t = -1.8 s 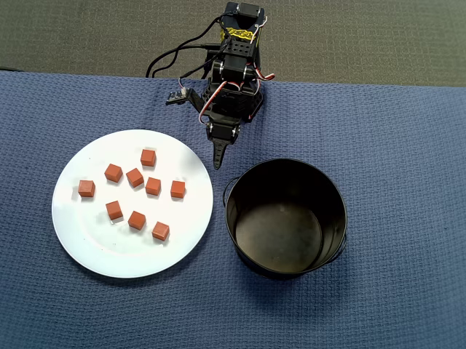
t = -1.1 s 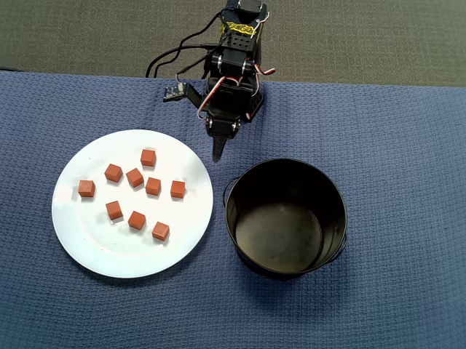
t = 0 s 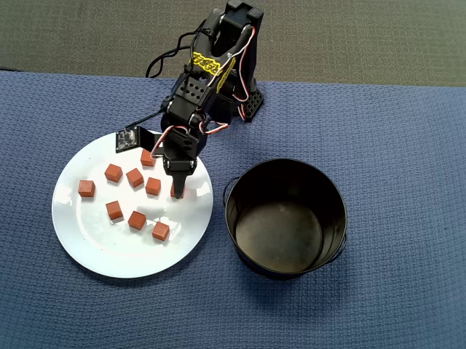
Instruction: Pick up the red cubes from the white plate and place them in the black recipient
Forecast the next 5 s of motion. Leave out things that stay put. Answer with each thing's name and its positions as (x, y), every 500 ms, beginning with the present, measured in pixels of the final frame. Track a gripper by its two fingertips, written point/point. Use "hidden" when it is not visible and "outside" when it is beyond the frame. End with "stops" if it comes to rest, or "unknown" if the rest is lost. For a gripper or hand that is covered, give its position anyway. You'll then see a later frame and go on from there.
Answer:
red cube: (178, 189) (178, 189) (178, 189) (178, 189) (227, 204) (276, 219) (313, 236) (317, 239) stops
gripper: (177, 177)/(177, 191) (173, 186)/(173, 197) (175, 185)/(174, 194) (178, 185)/(178, 188) (181, 171)/(180, 173) (272, 184)/(274, 190) (218, 176)/(219, 195) (159, 177)/(152, 190) (158, 172)/(154, 187) (157, 179)/(154, 191) (154, 181)/(153, 183)

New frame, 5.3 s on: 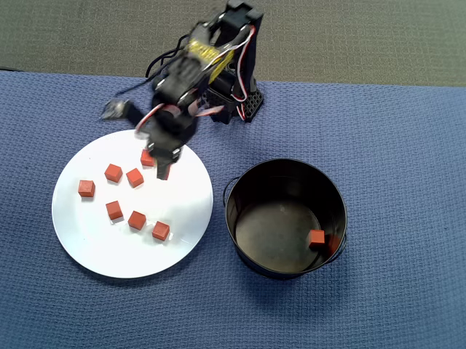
red cube: (163, 171) (258, 177) (278, 196) (298, 214) (307, 222) stops
red cube: (148, 158) (148, 158) (148, 158) (148, 158) (148, 158) (147, 158) (184, 164) (229, 172) (267, 183) (272, 214) (274, 226)
gripper: (166, 169)/(165, 172) (259, 177)/(260, 180) (208, 163)/(210, 181) (160, 155)/(160, 167) (156, 156)/(155, 168) (153, 155)/(153, 165) (147, 157)/(147, 159) (176, 164)/(176, 166) (273, 180)/(276, 185) (169, 168)/(168, 187) (142, 164)/(148, 180)

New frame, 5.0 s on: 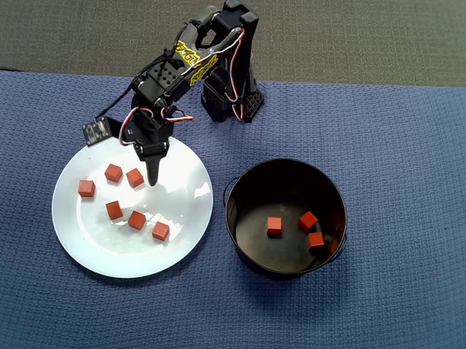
red cube: (274, 226) (274, 226) (274, 226) (274, 226) (274, 226) (274, 226) (278, 219) (282, 214) stops
red cube: (135, 177) (135, 177) (135, 177) (131, 175) (147, 167) (251, 178) (272, 228) (271, 264) stops
gripper: (142, 164)/(148, 180) (140, 166)/(148, 180) (133, 170)/(138, 180) (127, 173)/(127, 175) (146, 166)/(146, 168) (259, 176)/(260, 177) (209, 175)/(218, 190) (142, 154)/(154, 166) (137, 159)/(149, 168) (116, 159)/(129, 168) (106, 165)/(117, 173)

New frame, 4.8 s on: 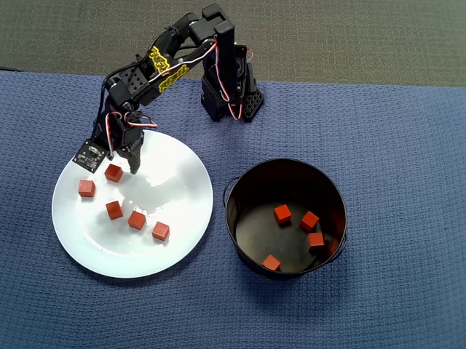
red cube: (113, 173) (109, 172) (98, 172) (130, 169) (194, 170) (279, 238) (284, 240) stops
gripper: (111, 164)/(123, 171) (101, 167)/(112, 175) (93, 172)/(95, 173) (126, 170)/(127, 172) (193, 171)/(194, 173) (257, 184)/(271, 200) (147, 180)/(144, 192) (147, 205)/(141, 215) (163, 220)/(157, 231) (165, 225)/(162, 232) (167, 224)/(165, 228)

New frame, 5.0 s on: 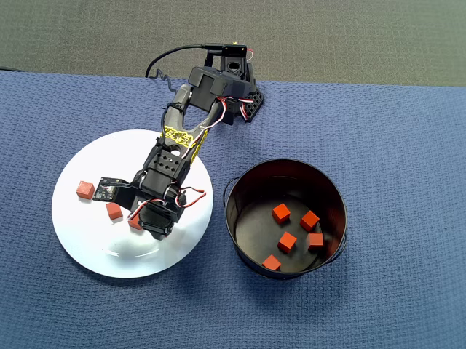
red cube: (281, 214) (281, 214) (281, 214) (291, 212) stops
red cube: (287, 242) (287, 242) (287, 242) (300, 250) (303, 252) stops
red cube: hidden (164, 215) (253, 191) (245, 231) (244, 238) stops
red cube: (137, 220) (137, 220) (137, 220) (137, 220) (137, 220) (137, 220) (137, 220) hidden hidden (203, 198) (295, 234)
gripper: (167, 224)/(165, 228) (167, 213)/(166, 216) (251, 190)/(251, 192) (212, 190)/(210, 206) (140, 192)/(131, 206) (128, 205)/(120, 218) (138, 216)/(131, 229) (147, 214)/(145, 220) (140, 206)/(139, 208) (206, 189)/(205, 191) (251, 190)/(259, 212)

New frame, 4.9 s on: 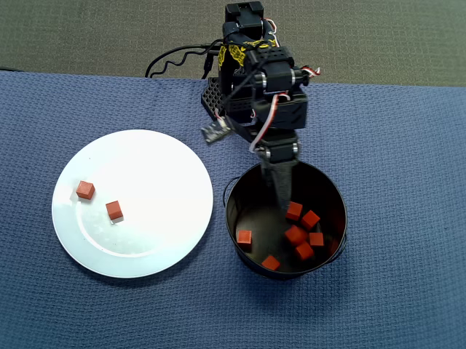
red cube: (114, 210) (114, 210) (114, 210) (114, 210) (111, 211) (106, 212) (104, 211) (103, 209) (109, 194) (160, 188) (257, 208)
gripper: (271, 190)/(280, 209) (144, 181)/(137, 193) (126, 189)/(125, 204) (121, 188)/(129, 203) (115, 197)/(121, 210) (108, 202)/(110, 213) (103, 205)/(105, 215) (103, 205)/(103, 208) (103, 196)/(103, 198) (162, 181)/(161, 183) (263, 197)/(269, 209)

